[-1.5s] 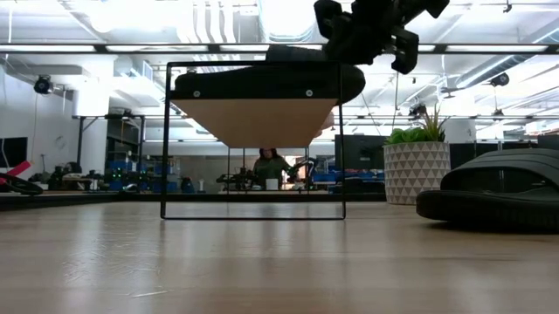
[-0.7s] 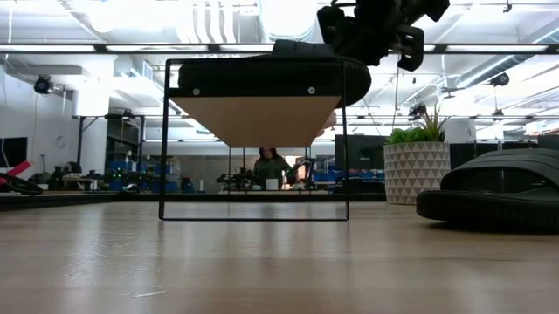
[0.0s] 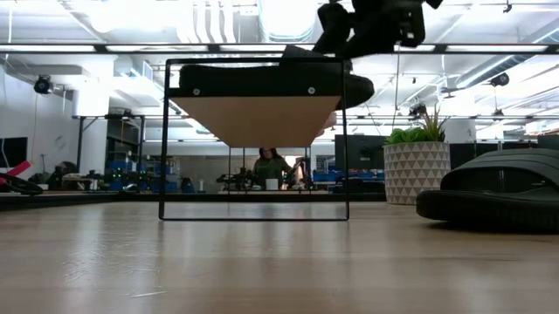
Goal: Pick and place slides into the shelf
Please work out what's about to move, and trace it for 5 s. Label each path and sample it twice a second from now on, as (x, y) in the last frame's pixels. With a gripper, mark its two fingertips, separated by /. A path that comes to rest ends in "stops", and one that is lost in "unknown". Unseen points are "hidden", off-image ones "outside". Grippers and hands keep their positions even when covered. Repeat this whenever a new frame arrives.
black slide sandal: (502, 192) (502, 192) (502, 192) (502, 192) (502, 192) (502, 192) (502, 192) (501, 191) (425, 42) hidden hidden
robot's left gripper: outside outside (199, 1)/outside (189, 8)/(173, 4) (187, 11)/(172, 5) (187, 11)/(172, 5) (187, 11)/(172, 5) (187, 11)/(172, 5) (187, 11)/(172, 5) outside outside
robot's right gripper: (337, 57)/(315, 53) (336, 16)/(322, 27) (374, 57)/(373, 72) (435, 76)/(434, 93) (491, 116)/(495, 129) (496, 140)/(505, 154) (513, 156)/(517, 174) (514, 163)/(514, 164) (461, 4)/(460, 5) outside outside

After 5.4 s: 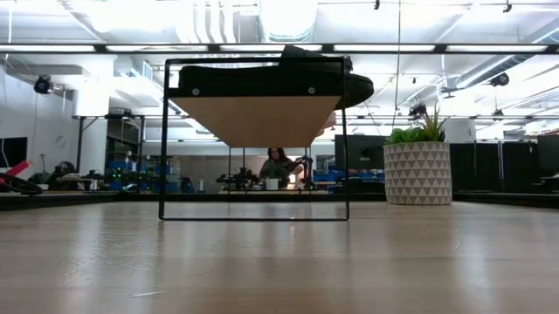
black slide sandal: hidden hidden hidden hidden hidden hidden (357, 1) (331, 2) (287, 1) hidden hidden

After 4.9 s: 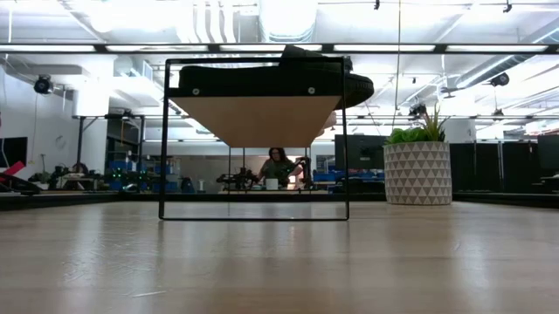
black slide sandal: hidden (336, 0) hidden (333, 0) (325, 1) (329, 1) (345, 0) (361, 0) (362, 0) (331, 2) (293, 14)

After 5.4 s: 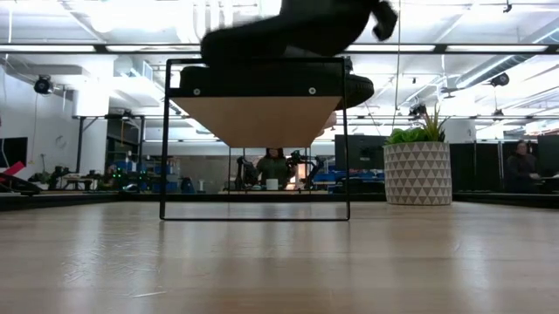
black slide sandal: (289, 32) (279, 77) (281, 78) stops
robot's right gripper: (313, 6)/(313, 6) (296, 60)/(296, 60) (304, 71)/(304, 71) (305, 75)/(305, 74) (309, 81)/(309, 81) (310, 80)/(306, 75) (309, 78)/(298, 63) (316, 34)/(310, 23) (332, 48)/(326, 41) (354, 71)/(351, 70) (341, 74)/(341, 74)

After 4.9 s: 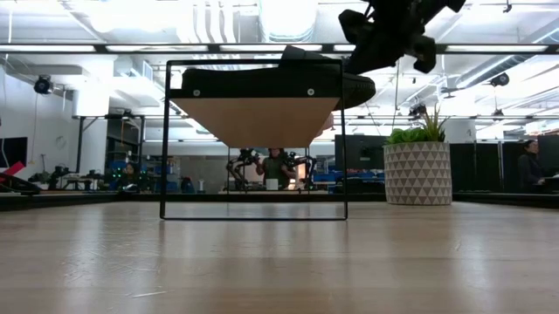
black slide sandal: (278, 79) (278, 79) (276, 79) (275, 79) (275, 79) (275, 79) (268, 81) stops
black slide sandal: (285, 80) (285, 80) (280, 80) (279, 80) (279, 80) (279, 80) (272, 82) stops
wooden shelf with black metal frame: (254, 137) (254, 137) (254, 137) (254, 137) (254, 137) (254, 137) (245, 138) stops
robot's left gripper: outside outside outside outside outside outside outside outside (235, 48)/(232, 49) (258, 84)/(258, 84) (257, 101)/(257, 101)
robot's right gripper: (346, 74)/(346, 74) (329, 96)/(329, 96) (323, 89)/(323, 89) (321, 84)/(321, 84) (334, 84)/(327, 83) (323, 44)/(317, 44) (291, 80)/(291, 80) (294, 65)/(294, 65) (316, 32)/(316, 32) (320, 45)/(320, 45) (322, 52)/(322, 52)

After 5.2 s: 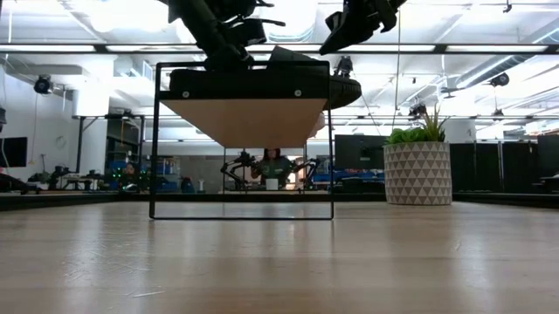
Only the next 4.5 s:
robot's left gripper: (257, 105)/(257, 105) (256, 107)/(256, 107) (255, 84)/(255, 84) (254, 97)/(254, 97) (254, 102)/(254, 102) (248, 76)/(248, 76) (227, 17)/(226, 15) (221, 3)/(219, 0) (222, 7)/(220, 5) (214, 3)/(213, 0)
robot's right gripper: (321, 52)/(321, 52) (321, 52)/(321, 52) (328, 74)/(328, 74) (326, 100)/(326, 100) (327, 105)/(327, 105) (325, 99)/(325, 99) (314, 98)/(314, 98) (315, 109)/(315, 109) (322, 95)/(320, 95) (332, 83)/(324, 79)

